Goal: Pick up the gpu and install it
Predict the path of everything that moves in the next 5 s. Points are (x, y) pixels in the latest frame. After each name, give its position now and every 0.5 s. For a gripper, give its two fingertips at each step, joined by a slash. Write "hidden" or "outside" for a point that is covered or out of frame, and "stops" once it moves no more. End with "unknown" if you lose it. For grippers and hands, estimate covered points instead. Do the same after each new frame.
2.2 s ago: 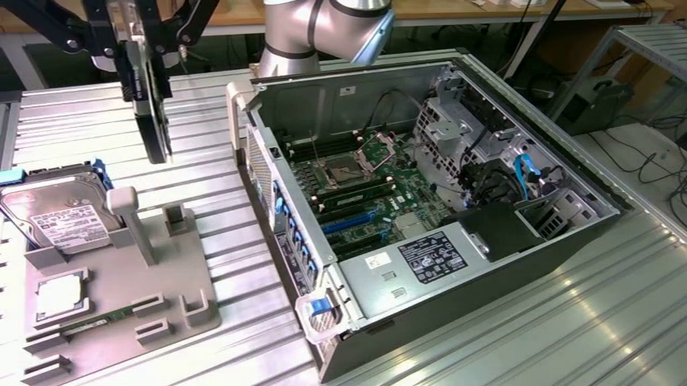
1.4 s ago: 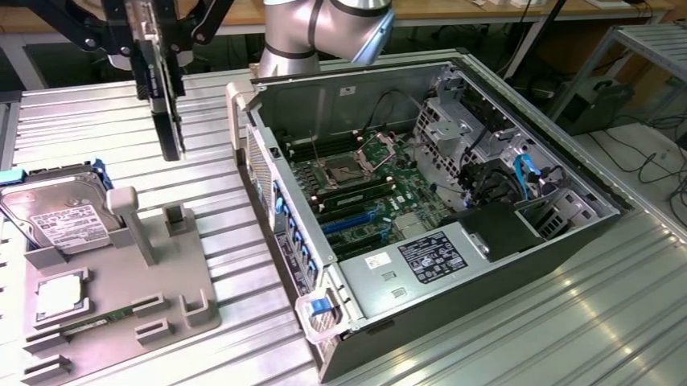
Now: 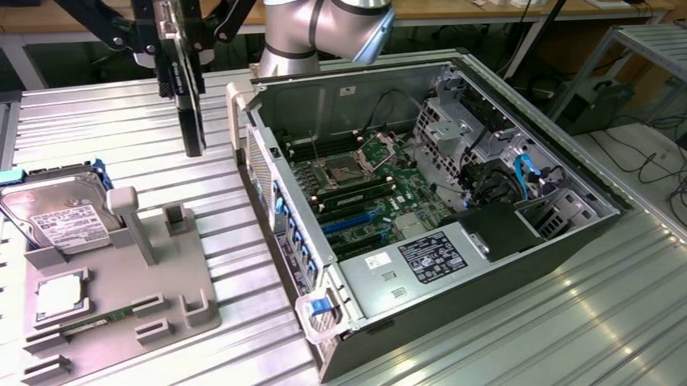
graphics card with black fan: (182, 78) (189, 78) (195, 77) (202, 76) (209, 75) (215, 75) (220, 74) (226, 74) (231, 73) (237, 73) (243, 72)
gripper: (197, 87)/(174, 89) (202, 86)/(180, 89) (207, 86)/(185, 88) (213, 85)/(191, 87) (219, 84)/(197, 87) (223, 84)/(201, 86) (229, 83)/(207, 85) (234, 83)/(213, 85) (240, 82)/(219, 84) (245, 81)/(225, 83) (249, 81)/(228, 83)

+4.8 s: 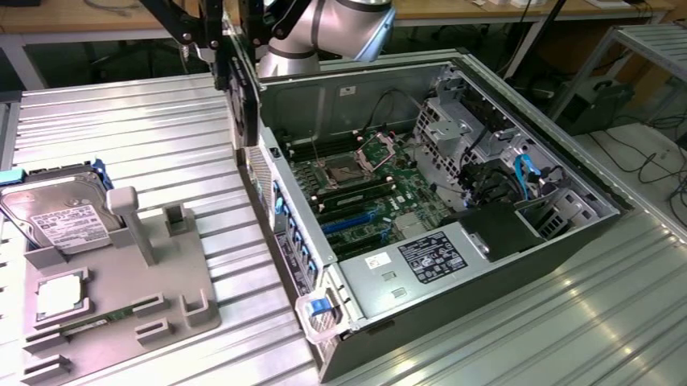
graphics card with black fan: (240, 73) (246, 72) (250, 71) (255, 70) (261, 70) (267, 69) (274, 69) (280, 69) (286, 68) (292, 68) (300, 67)
gripper: (248, 81)/(227, 83) (252, 81)/(231, 83) (255, 80)/(235, 82) (259, 80)/(239, 82) (264, 79)/(244, 81) (271, 78)/(251, 80) (278, 78)/(258, 79) (283, 77)/(264, 79) (289, 76)/(270, 78) (295, 76)/(276, 77) (303, 75)/(284, 77)

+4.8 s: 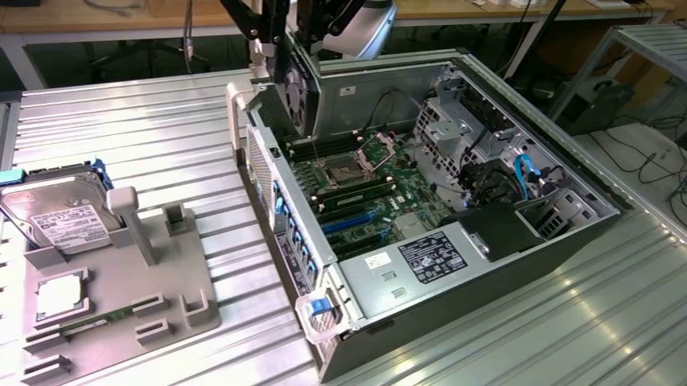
graphics card with black fan: (297, 68) (304, 67) (313, 66) (319, 66) (325, 65) (332, 64) (336, 64) (340, 64) (345, 63) (348, 63) (351, 62)
gripper: (299, 75)/(280, 77) (307, 74)/(289, 76) (314, 73)/(296, 75) (320, 73)/(302, 74) (326, 72)/(308, 74) (331, 71)/(314, 73) (336, 71)/(319, 72) (340, 70)/(324, 72) (344, 70)/(327, 72) (346, 70)/(330, 71) (350, 69)/(333, 71)

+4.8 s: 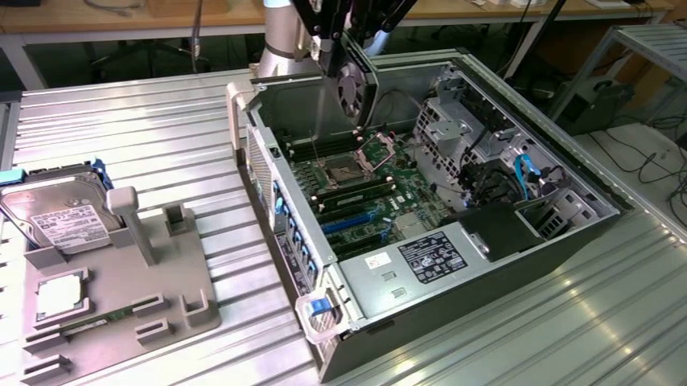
graphics card with black fan: (350, 62) (353, 62) (355, 62) (358, 61) (360, 61) (363, 61) (368, 61) (372, 60) (377, 60) (383, 59) (387, 59)
gripper: (348, 69)/(332, 71) (351, 69)/(335, 71) (353, 69)/(337, 70) (356, 69)/(340, 70) (359, 68)/(343, 70) (362, 68)/(347, 69) (367, 67)/(351, 69) (373, 67)/(357, 68) (377, 66)/(362, 68) (382, 66)/(367, 67) (386, 65)/(371, 67)

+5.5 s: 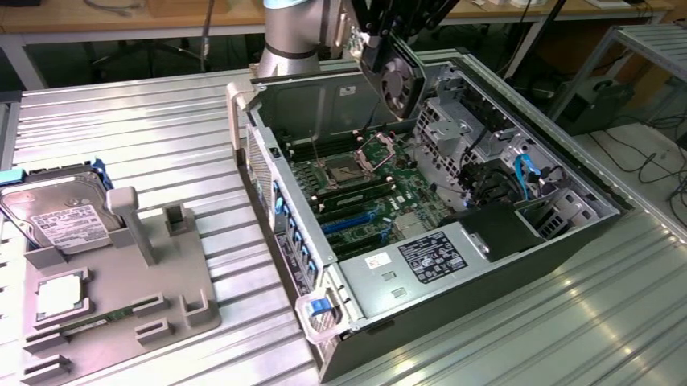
graphics card with black fan: (391, 59) (394, 59) (397, 58) (400, 58) (402, 58) (405, 58) (408, 57) (411, 57) (415, 57) (420, 56) (424, 56)
gripper: (390, 65)/(375, 66) (394, 64)/(379, 66) (397, 64)/(383, 65) (400, 64)/(386, 65) (403, 63)/(389, 65) (406, 63)/(392, 64) (409, 63)/(395, 64) (413, 62)/(399, 64) (416, 62)/(402, 63) (419, 62)/(405, 63) (424, 61)/(410, 62)

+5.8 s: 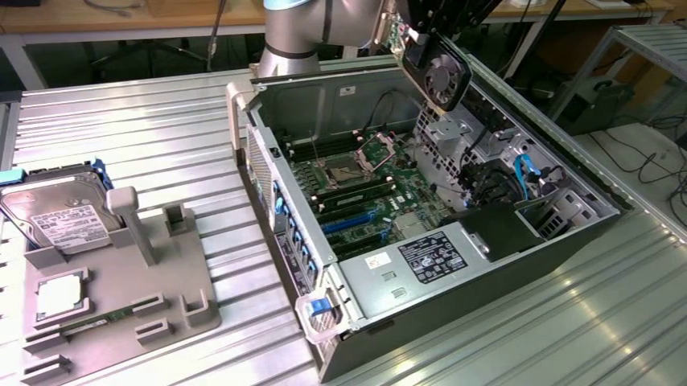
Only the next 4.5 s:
graphics card with black fan: (432, 56) (437, 55) (444, 55) (450, 54) stops
gripper: (433, 61)/(420, 62) (438, 61)/(425, 62) (444, 60)/(431, 61) (451, 60)/(439, 61) stops

